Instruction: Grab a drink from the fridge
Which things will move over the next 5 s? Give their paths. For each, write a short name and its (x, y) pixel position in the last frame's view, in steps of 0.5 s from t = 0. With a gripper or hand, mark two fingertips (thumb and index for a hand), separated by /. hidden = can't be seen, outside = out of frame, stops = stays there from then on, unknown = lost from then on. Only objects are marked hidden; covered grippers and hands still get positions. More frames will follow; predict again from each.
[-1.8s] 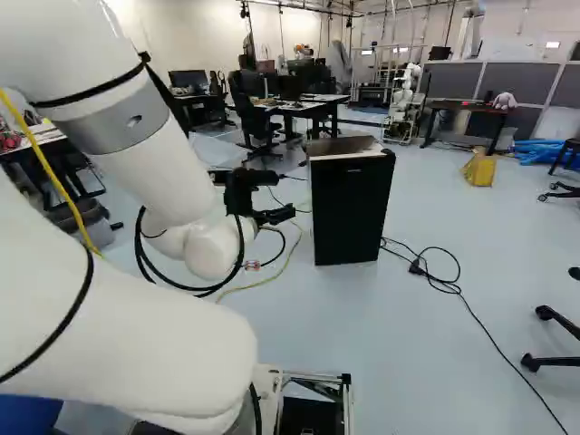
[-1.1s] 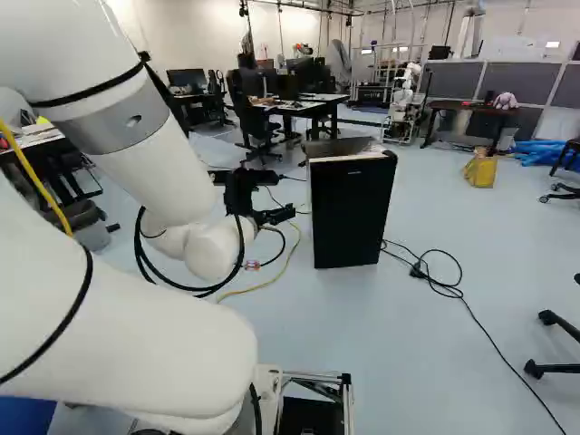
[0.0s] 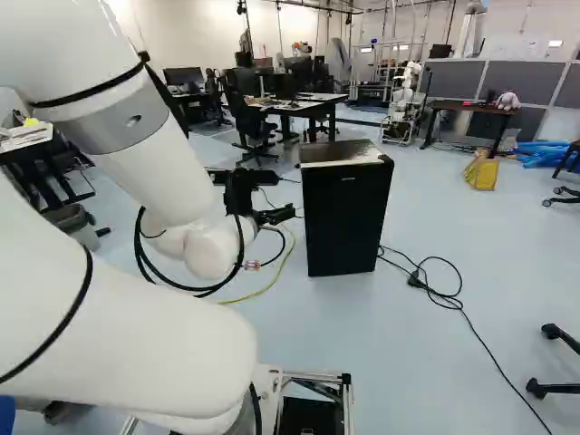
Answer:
black mini fridge door: (345, 218) (343, 221) (348, 227) (356, 234) (355, 238) (350, 243) (347, 245) (344, 247) stops

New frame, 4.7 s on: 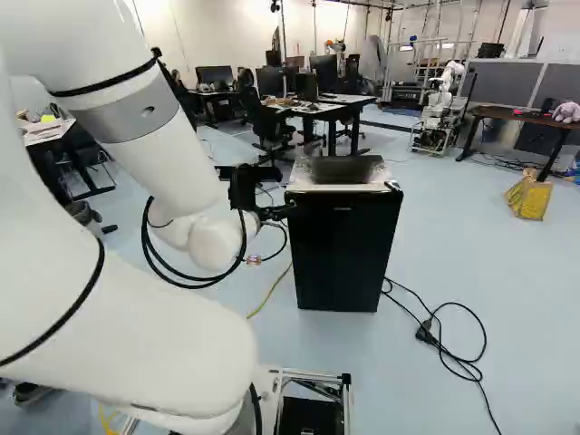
robot's right gripper: (254, 202)/(293, 204) (255, 199)/(294, 202) (257, 196)/(295, 201) (261, 192)/(297, 199) (266, 193)/(300, 200) (268, 192)/(302, 199) (270, 193)/(302, 201) (273, 196)/(304, 205) stops

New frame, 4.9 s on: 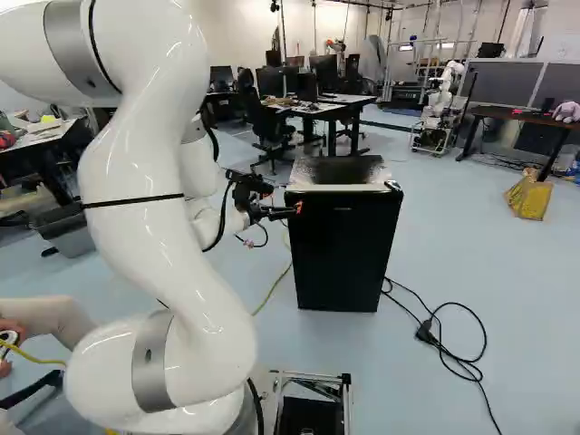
robot's right gripper: (276, 194)/(303, 205) (277, 199)/(302, 212) (277, 198)/(300, 212) (279, 198)/(301, 214) (284, 199)/(303, 217) (284, 197)/(303, 215) (286, 197)/(304, 216) (288, 199)/(305, 218) (289, 200)/(306, 221) (291, 202)/(307, 223) (294, 205)/(307, 227)

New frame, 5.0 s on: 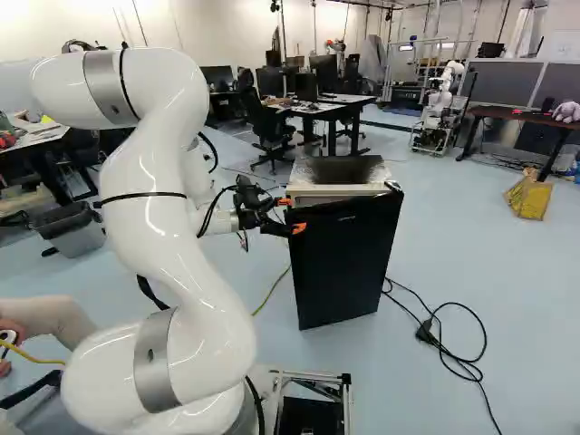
black mini fridge door: (342, 258) (342, 260) (343, 262) (343, 263) (344, 265) (345, 268) (350, 274) (357, 280) (369, 285) (381, 289) (394, 293)
robot's right gripper: (294, 205)/(307, 227) (295, 209)/(308, 233) (297, 214)/(309, 239) (298, 220)/(309, 246) (300, 224)/(310, 251) (303, 229)/(313, 257) (315, 238)/(323, 269) (333, 250)/(336, 286) (356, 264)/(350, 306) (383, 275)/(365, 322) (410, 277)/(384, 322)

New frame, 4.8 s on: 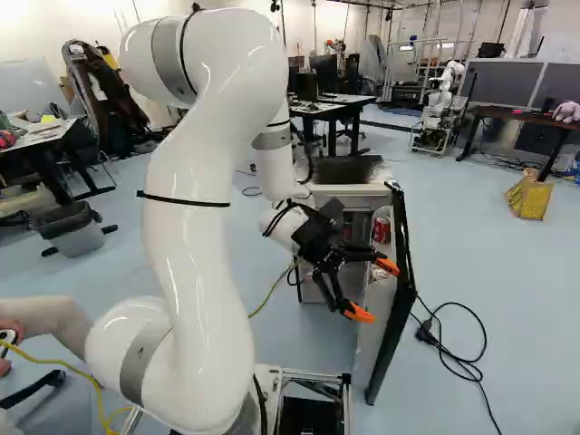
black mini fridge door: (388, 292) (402, 295) (416, 297) (423, 298) stops
robot's right gripper: (400, 277)/(377, 323) (425, 276)/(395, 319) (448, 274)/(413, 314) (455, 277)/(420, 317) (454, 268)/(436, 316) (442, 256)/(444, 306) (417, 245)/(437, 289) (387, 237)/(417, 274) (353, 233)/(388, 260) (329, 233)/(365, 251) (310, 236)/(346, 247)

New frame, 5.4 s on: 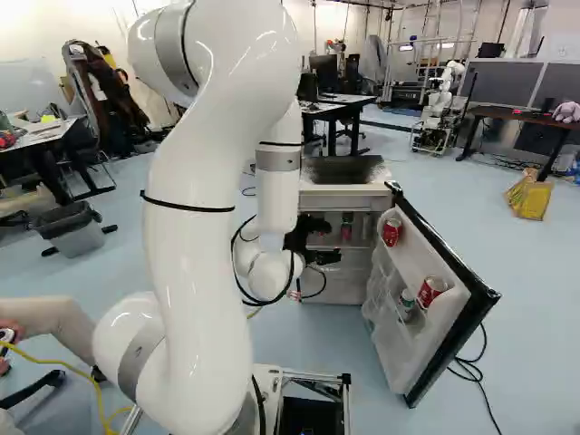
human hand on the left: (1, 360)/(9, 362) (1, 360)/(9, 362) (1, 360)/(9, 362) (4, 358)/(16, 361) (10, 356)/(26, 356) (16, 353)/(37, 351) stops
human hand on the right: (3, 331)/(18, 339) (3, 331)/(18, 339) (4, 333)/(19, 341) (9, 333)/(26, 341) (15, 330)/(34, 336) (21, 328)/(43, 331) stops
robot's right gripper: (303, 241)/(337, 250) (301, 245)/(334, 252) (304, 245)/(337, 252) (310, 246)/(341, 252) (316, 246)/(347, 252) (323, 246)/(353, 251) (322, 249)/(352, 253) (321, 251)/(350, 255) (319, 250)/(347, 253) (319, 246)/(347, 249) (323, 242)/(351, 246)

